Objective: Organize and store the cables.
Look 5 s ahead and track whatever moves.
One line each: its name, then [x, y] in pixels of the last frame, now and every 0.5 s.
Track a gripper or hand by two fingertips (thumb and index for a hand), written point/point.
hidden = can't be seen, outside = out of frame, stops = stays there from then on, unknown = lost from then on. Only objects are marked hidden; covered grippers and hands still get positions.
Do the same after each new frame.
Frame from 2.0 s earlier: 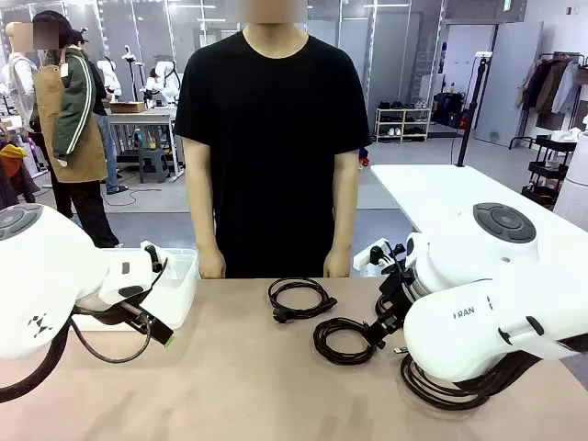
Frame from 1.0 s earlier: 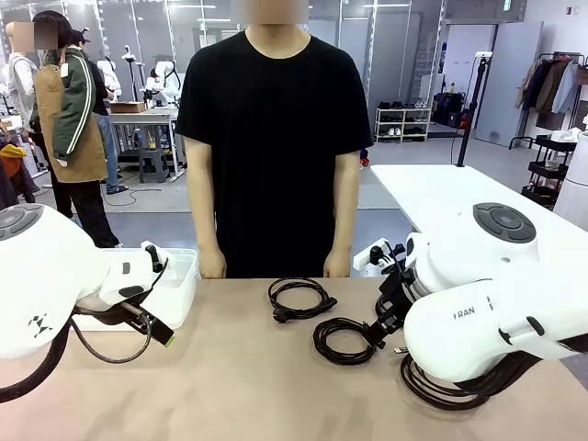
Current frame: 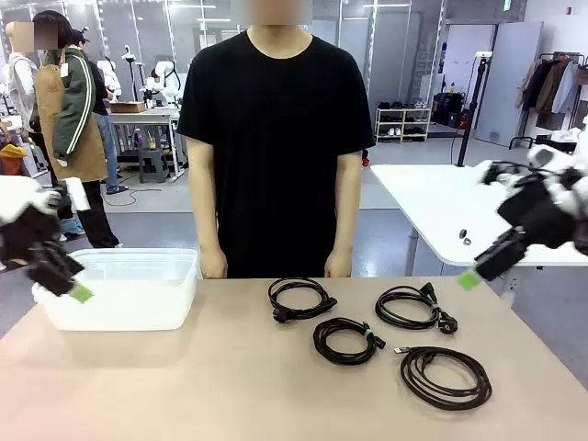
black power cord: [301, 300] [301, 300] [301, 300] [300, 300] [300, 265] [305, 223] [332, 193] [366, 186] [401, 179] [414, 172] [404, 173]
dark gray velcro strap: [463, 233] [463, 233] [463, 233] [463, 233] [463, 233] [463, 233] [463, 233] [463, 232] [463, 232] [435, 172] [414, 159]
hand on the left: [224, 277]/[218, 286] [224, 277]/[218, 286] [223, 277]/[217, 286] [219, 275]/[213, 283] [254, 243]/[250, 250] [301, 206]/[299, 215] [357, 190]/[354, 201] [411, 210]/[412, 216] [465, 229]/[469, 231] [435, 168]/[436, 175] [414, 155]/[414, 163]
hand on the right: [326, 275]/[334, 285] [326, 275]/[334, 285] [312, 261]/[317, 267] [309, 292]/[318, 303] [311, 263]/[321, 272] [317, 219]/[327, 225] [339, 190]/[345, 196] outside outside [413, 147]/[424, 155] [400, 147]/[411, 156]
robot's left gripper: [95, 299]/[86, 272] [9, 289]/[9, 268] [8, 288]/[3, 270] stops
robot's right gripper: [474, 265]/[457, 284] [568, 276]/[563, 298] outside outside outside outside outside/[585, 289] [531, 264]/[502, 270] [483, 278]/[449, 279] [462, 301]/[430, 301] [455, 306]/[423, 308]

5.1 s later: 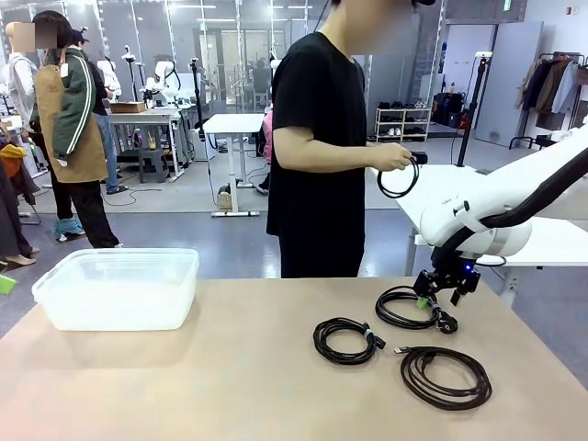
black power cord: [401, 174] [373, 176] [344, 178] [328, 173] [322, 171] [322, 172] [325, 170] [327, 167] [327, 167] [328, 170] [328, 174]
black power cord with gray strap: [414, 308] [412, 309] [410, 310] [412, 302] [397, 281] [333, 276] [273, 296] [259, 324] [262, 339] stops
dark gray velcro strap: [411, 159] [376, 162] [342, 166] [326, 163] [322, 160] [325, 160] hidden [330, 147] [331, 147] [334, 149] [336, 153]
hand on the left: [410, 154]/[410, 163] [375, 160]/[376, 168] [340, 165]/[341, 173] [324, 164]/[326, 173] [320, 161]/[321, 171] [322, 161]/[323, 168] [324, 151]/[329, 156] [325, 143]/[330, 150] [327, 143]/[331, 151] [331, 146]/[335, 152] [334, 150]/[338, 156]
hand on the right: [397, 147]/[407, 156] [368, 152]/[379, 157] [339, 157]/[351, 157] [323, 152]/[333, 153] [320, 149]/[329, 153] [324, 153]/[334, 153] [330, 148]/[339, 152] [331, 142]/[337, 153] stops
robot's left gripper: [9, 288]/[2, 270] [9, 288]/[2, 270] [9, 288]/[2, 270] [9, 288]/[2, 270] [9, 288]/[2, 270] [10, 288]/[2, 270] [9, 288]/[2, 270] [9, 288]/[2, 270] [9, 288]/[2, 270] [16, 288]/[9, 270] [91, 282]/[80, 269]
robot's right gripper: [453, 306]/[421, 307] [432, 311]/[426, 311] [433, 312]/[426, 312] [436, 307]/[429, 307] [429, 267]/[422, 267] [363, 265]/[355, 265] [296, 293]/[289, 292] [290, 323]/[283, 322] [310, 336]/[276, 331] [322, 321]/[283, 315] [392, 302]/[350, 298]

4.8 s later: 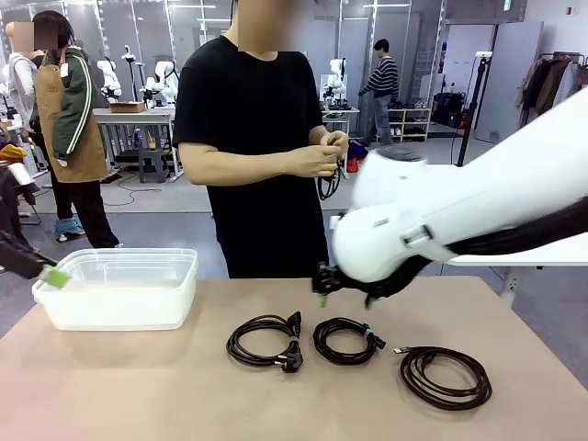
black power cord: [330, 173] [326, 176] [327, 183] [326, 183] [328, 181] [329, 181] [341, 187] [363, 195] [383, 206] [383, 217] [388, 220]
black power cord with gray strap: [265, 342] [265, 342] [265, 342] [265, 342] [265, 342] [265, 342] [265, 342] [265, 342] [261, 343] [255, 342] [236, 308]
dark gray velcro strap: [337, 152] [334, 154] [338, 172] [338, 167] [340, 166] [341, 168] [351, 173] [373, 181] [389, 193] [382, 224] [387, 228]
hand on the left: [335, 148]/[340, 152] [331, 153]/[336, 162] [333, 168]/[340, 175] [332, 161]/[341, 164] [334, 165]/[343, 171] [334, 166]/[341, 172] [346, 167]/[351, 175] [368, 173]/[374, 182] [384, 186]/[388, 195] [375, 217]/[372, 228] [380, 220]/[376, 232]
hand on the right: [331, 141]/[336, 147] [330, 147]/[334, 152] [338, 163]/[341, 173] [336, 160]/[338, 172] [334, 158]/[342, 166] [337, 159]/[341, 166] [351, 167]/[352, 176] [374, 177]/[374, 186] [390, 189]/[388, 198] [397, 210]/[400, 222] [406, 216]/[407, 227]
robot's left gripper: [57, 283]/[48, 268] [146, 284]/[129, 273] [236, 290]/[205, 281] [290, 301]/[252, 293] [306, 316]/[266, 311] [313, 327]/[273, 327] [311, 338]/[272, 337] [305, 339]/[274, 338] [295, 341]/[279, 340] [289, 341]/[281, 340] [281, 310]/[274, 309]
robot's right gripper: [358, 309]/[317, 305] [446, 301]/[406, 299] [547, 299]/[517, 304] outside outside stops

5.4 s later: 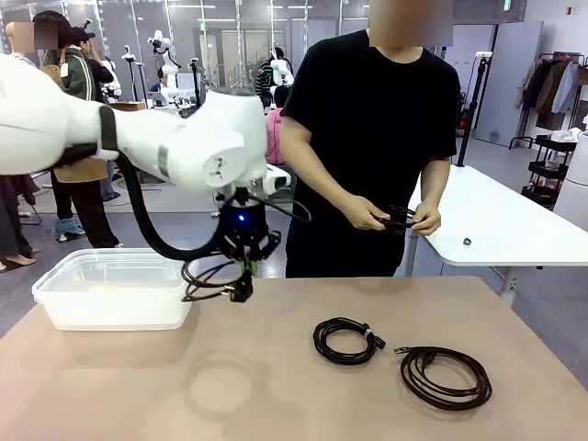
black power cord: [393, 220] [379, 233] [366, 246] [311, 272] [271, 296] [266, 313] stops
black power cord with gray strap: [218, 275] [170, 263] [122, 252] [115, 261] [123, 277] [138, 295] stops
dark gray velcro strap: [394, 225] [380, 239] [365, 254] [308, 278] [268, 303] [267, 325] stops
hand on the left: [389, 217]/[384, 228] [370, 230]/[362, 240] [351, 243]/[341, 251] [302, 268]/[300, 279] [258, 295]/[265, 308] [234, 317]/[249, 333] [282, 278]/[291, 288] [247, 273]/[243, 282] [249, 277]/[243, 286] [248, 275]/[241, 286] [259, 261]/[257, 268]
hand on the right: [413, 219]/[413, 228] [395, 229]/[401, 237] [378, 240]/[390, 247] [358, 247]/[364, 255] [354, 253]/[354, 261] [375, 257]/[377, 266] [371, 271]/[378, 277] [353, 272]/[360, 277] [339, 265]/[343, 273] [366, 263]/[370, 269] [417, 291]/[435, 298]
robot's left gripper: [253, 272]/[246, 271] [206, 250]/[199, 249] [160, 247]/[153, 246] [138, 257]/[132, 256] [151, 274]/[144, 274] [163, 279]/[133, 276] [163, 276]/[132, 272] [163, 277]/[129, 272] [163, 277]/[129, 272] [163, 277]/[129, 272] [157, 261]/[128, 255]

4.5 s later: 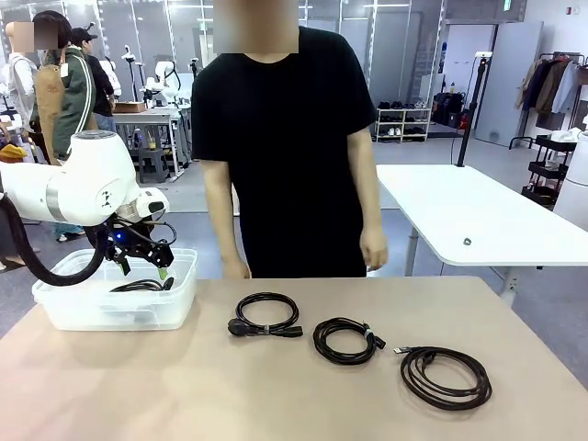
coiled black USB cable: [445, 378] [445, 378] [449, 359] [447, 318] [405, 271] [349, 216] [356, 176] [382, 174] [382, 176] [382, 179] [382, 181]
hand on the left: [248, 275]/[241, 286] [259, 261]/[257, 268] [274, 252]/[271, 260] [274, 253]/[270, 261] [261, 260]/[259, 268] [274, 260]/[273, 268] [360, 171]/[366, 184] [386, 175]/[387, 185] [401, 179]/[401, 187] [415, 182]/[415, 190] [430, 186]/[429, 192]
hand on the right: [366, 263]/[370, 269] [417, 291]/[435, 298] [413, 321]/[428, 330] [412, 306]/[429, 315] [385, 262]/[399, 268] [347, 204]/[357, 204] [357, 169]/[366, 175] [381, 165]/[394, 172] [387, 167]/[398, 174] [393, 168]/[402, 177] [399, 170]/[406, 179]
robot's left gripper: [163, 277]/[129, 272] [157, 261]/[128, 255] [129, 255]/[109, 243] [97, 274]/[92, 252] [100, 276]/[94, 255] [175, 284]/[175, 255] [226, 299]/[229, 267] [249, 316]/[254, 286] [259, 335]/[264, 307] [266, 339]/[270, 313] [268, 338]/[270, 320]

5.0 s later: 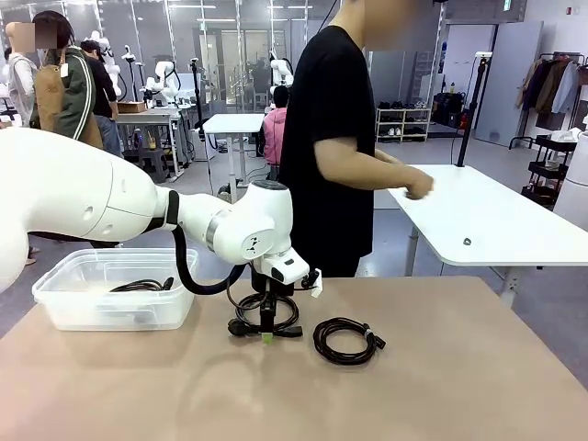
black power cord: [266, 315] [266, 316] [266, 302] [238, 243] [174, 208] [138, 230] [129, 267] [122, 297] stops
coiled black USB cable: [382, 181] hidden [384, 185] [379, 184] [344, 188] [319, 186] [312, 178] [308, 171] [314, 169] stops
dark gray velcro strap: [266, 329] [266, 330] [265, 309] [233, 244] [162, 207] [126, 233] [120, 277] [116, 312] stops
gray velcro strap: [467, 242] hidden hidden [379, 175] [344, 174] [319, 171] [317, 167] [316, 163] [321, 162] stops
hand on the left: [430, 186]/[429, 192] [461, 232]/[469, 228] [438, 195]/[440, 198] [398, 171]/[395, 178] [344, 171]/[344, 177] [317, 166]/[321, 174] [313, 159]/[318, 169] [311, 153]/[316, 165] stops
hand on the right: [399, 170]/[406, 179] outside [397, 169]/[404, 181] [392, 173]/[397, 184] [359, 179]/[360, 190] [335, 177]/[334, 187] [329, 169]/[326, 179] [324, 162]/[321, 171] [326, 156]/[325, 167] [327, 152]/[325, 165] [324, 154]/[320, 165]
robot's left gripper: [268, 338]/[270, 320] [266, 335]/[267, 324] [267, 327]/[267, 322] [247, 244]/[249, 240] [173, 208]/[176, 204] [98, 225]/[103, 221] [104, 267]/[109, 262] [106, 279]/[122, 260] [104, 276]/[122, 253] stops

